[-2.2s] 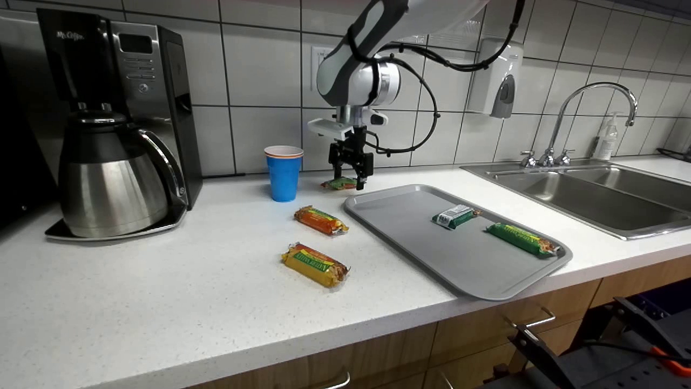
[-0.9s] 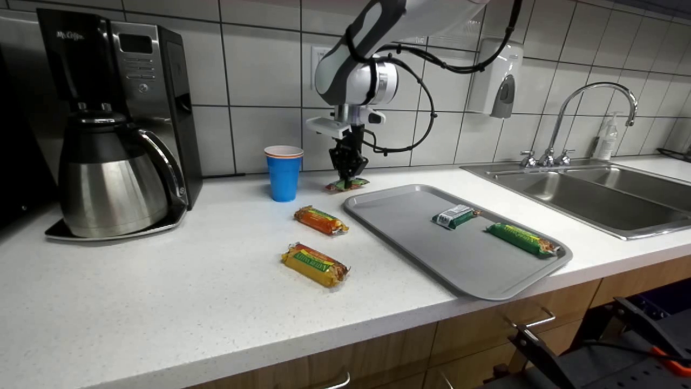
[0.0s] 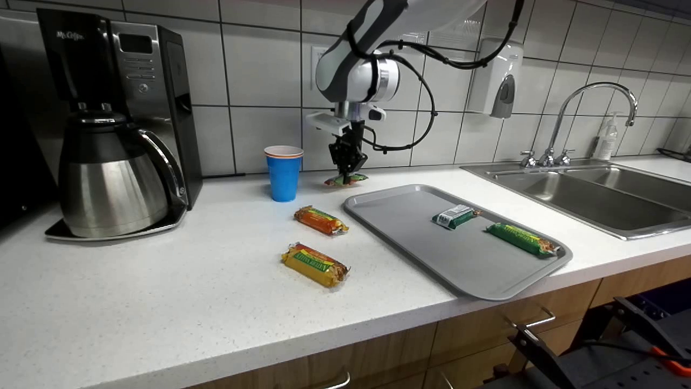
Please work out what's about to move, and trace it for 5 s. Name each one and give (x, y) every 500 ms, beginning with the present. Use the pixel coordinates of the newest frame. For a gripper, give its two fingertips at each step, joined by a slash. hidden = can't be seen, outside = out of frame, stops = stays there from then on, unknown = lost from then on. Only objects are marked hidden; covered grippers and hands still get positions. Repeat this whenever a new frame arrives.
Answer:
green and red snack packet: (347, 179) (348, 177) (354, 176) (365, 177) (375, 185) (386, 193) (393, 201) stops
gripper: (347, 184)/(343, 182) (348, 182)/(344, 180) (354, 181)/(350, 178) (365, 180)/(360, 178) (376, 189)/(371, 187) (387, 197)/(382, 195) (393, 205)/(388, 203) (402, 206)/(384, 200) (399, 195)/(370, 186) (390, 191)/(360, 181) (391, 192)/(360, 182)

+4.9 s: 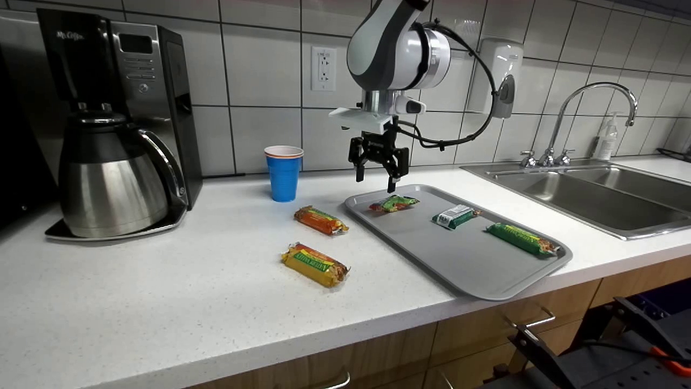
gripper: (391, 192)/(360, 182) (391, 192)/(360, 182) (378, 195)/(348, 185) (377, 192)/(345, 183) (375, 193)/(340, 186) (368, 197)/(330, 194) (353, 198)/(314, 197) (340, 199)/(302, 203) (341, 200)/(307, 207) (340, 202)/(308, 210) (337, 207)/(306, 216)

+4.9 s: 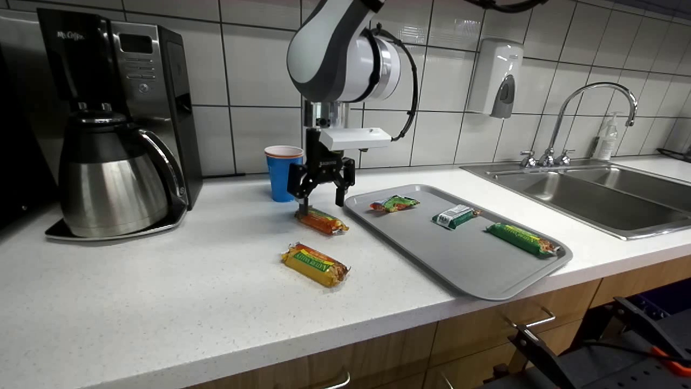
orange granola bar: (321, 220) (321, 220) (321, 220) (321, 220) (321, 220) (321, 221) (320, 223) (320, 216) (329, 212) (346, 209) (368, 207)
gripper: (337, 206)/(306, 215) (337, 213)/(305, 222) (337, 213)/(306, 223) (338, 215)/(306, 225) (338, 216)/(306, 226) (337, 217)/(307, 227) (329, 224)/(315, 229) (329, 218)/(315, 223) (336, 212)/(322, 217) (357, 211)/(343, 216) (379, 209)/(365, 213)

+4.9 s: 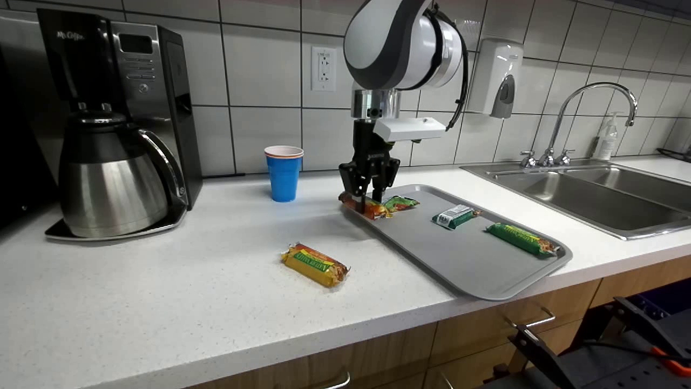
orange granola bar: (365, 205) (377, 212) (395, 216) (407, 217) (411, 227) stops
gripper: (375, 208)/(361, 212) (386, 214)/(373, 219) (405, 217)/(392, 222) (417, 218)/(404, 223) (421, 230)/(408, 236) (426, 223)/(403, 234) (417, 201)/(389, 213) (399, 196)/(371, 210) (380, 201)/(351, 218) (369, 212)/(339, 230) (359, 226)/(328, 247)

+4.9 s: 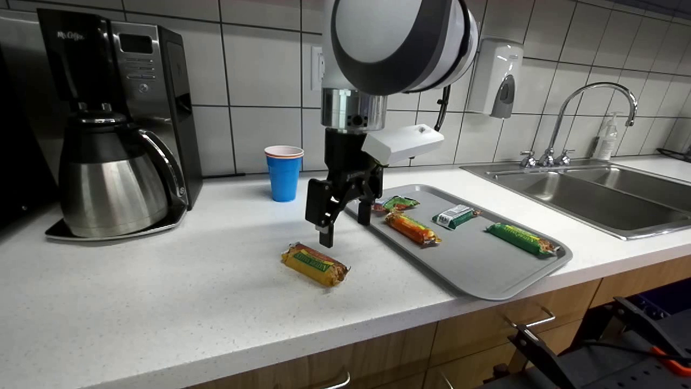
yellow granola bar: (315, 265) (315, 265) (315, 265) (315, 265) (315, 265) (316, 266) (316, 261) (315, 255) (319, 250) (342, 245) (384, 239)
gripper: (360, 224)/(329, 245) (353, 240)/(321, 264) (342, 247)/(308, 271) (335, 250)/(299, 273) (332, 251)/(297, 274) (328, 255)/(300, 273) (322, 261)/(306, 272) (321, 255)/(305, 266) (325, 246)/(308, 255) (346, 242)/(328, 251) (392, 236)/(375, 243)

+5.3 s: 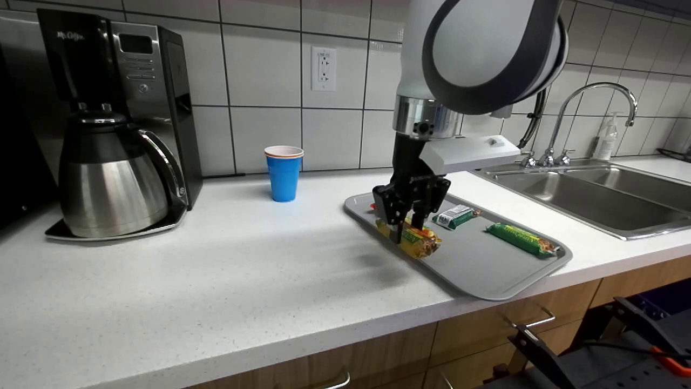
yellow granola bar: (408, 237) (434, 230) (444, 218) (452, 220) (463, 227) (474, 234) (480, 241) (480, 245) (480, 250) stops
gripper: (413, 234)/(396, 240) (440, 227)/(423, 233) (452, 217)/(433, 220) (458, 218)/(438, 221) (467, 220)/(447, 222) (482, 230)/(462, 232) (490, 244)/(470, 246) (489, 249)/(468, 251) (499, 244)/(458, 247) (493, 235)/(450, 239) (477, 212)/(435, 216)

